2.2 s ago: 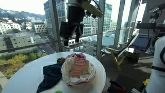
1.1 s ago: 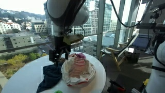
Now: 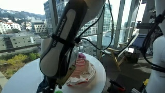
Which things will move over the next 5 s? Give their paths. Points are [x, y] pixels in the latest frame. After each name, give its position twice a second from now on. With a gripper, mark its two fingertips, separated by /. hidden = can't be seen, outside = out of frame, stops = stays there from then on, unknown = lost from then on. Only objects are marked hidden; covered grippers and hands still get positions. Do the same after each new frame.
green ball: [59, 92] [59, 92] [59, 92] [61, 71] [71, 64] [76, 70] [77, 73] stops
gripper: [60, 88]/outside [59, 90]/outside [57, 91]/outside [57, 68]/[52, 75] [74, 57]/[70, 61] [77, 65]/[71, 70] [67, 57]/[60, 63] [57, 61]/[49, 68] [57, 66]/[50, 72] [57, 67]/[51, 73] [60, 71]/[54, 78]

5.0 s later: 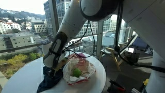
dark blue cloth: [51, 76] [52, 77] [53, 77] [52, 73] [53, 60] [59, 45] [69, 50] [79, 55] [86, 62] [87, 68] [85, 70]
gripper: [60, 71]/[54, 78] [61, 74]/[57, 78] [60, 76]/[60, 76] [55, 65]/[54, 65] [53, 44]/[52, 45] [57, 22]/[56, 22] [70, 17]/[69, 17] [80, 33]/[79, 33] [85, 45]/[85, 45] [85, 58]/[85, 58] [76, 54]/[76, 54]

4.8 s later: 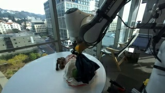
dark blue cloth: [86, 69] [83, 72] [82, 74] [82, 74] [82, 73] [82, 73] [82, 73] [80, 73] [77, 71] [75, 70] [76, 71]
white and red plastic bag: [80, 73] [79, 73] [79, 73] [79, 73] [79, 73] [79, 73] [79, 73] [79, 73] [77, 72] stops
gripper: [80, 55]/[79, 55] [75, 61]/[74, 61] [76, 68]/[75, 69] [78, 63]/[73, 67] [80, 61]/[75, 67] [86, 63]/[82, 71] [87, 68]/[84, 75] [86, 72]/[84, 76] [80, 68]/[79, 69] [77, 64]/[77, 64] [78, 70]/[77, 71]

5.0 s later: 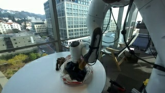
brown plush animal: [61, 63] [61, 63] [61, 63] [61, 63] [61, 63] [61, 63] [61, 63] [61, 63] [63, 61] [66, 56] [70, 51]
gripper: [78, 70]/[77, 71] [78, 66]/[75, 70] [69, 53]/[64, 59] [64, 50]/[58, 55] [65, 56]/[58, 61] [63, 61]/[57, 65] [63, 62]/[57, 65] [62, 64]/[59, 65] [61, 61]/[60, 61] [60, 52]/[59, 52] [66, 47]/[65, 47]

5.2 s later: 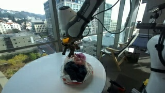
brown plush animal: [71, 49] [77, 60] [79, 66] [79, 67] [78, 67] [78, 65] stops
light pink cloth: [72, 58] [72, 58] [72, 58] [72, 58] [72, 58] [72, 58] [72, 58] [72, 58] [72, 58] [71, 57] [69, 55]
gripper: [70, 48]/[69, 48] [77, 59]/[76, 59] [78, 67]/[77, 67] [76, 72]/[75, 73] [76, 66]/[71, 69] [72, 54]/[64, 56] [76, 51]/[68, 52] [75, 53]/[69, 55] [77, 56]/[71, 58] [75, 59]/[72, 60] [71, 56]/[70, 56]

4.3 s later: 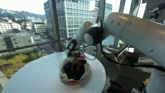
light pink cloth: [72, 58] [70, 55] [68, 53] [68, 47] [72, 45] [74, 50] [75, 57] [76, 63] [76, 68] stops
gripper: [76, 59]/[72, 60] [73, 58]/[71, 58] [69, 51]/[68, 51] [70, 42]/[69, 42] [73, 37]/[72, 38] [74, 41]/[74, 42] [79, 51]/[78, 52] [80, 59]/[79, 60] [75, 58]/[74, 59] [73, 61]/[73, 62] [74, 64]/[73, 65]

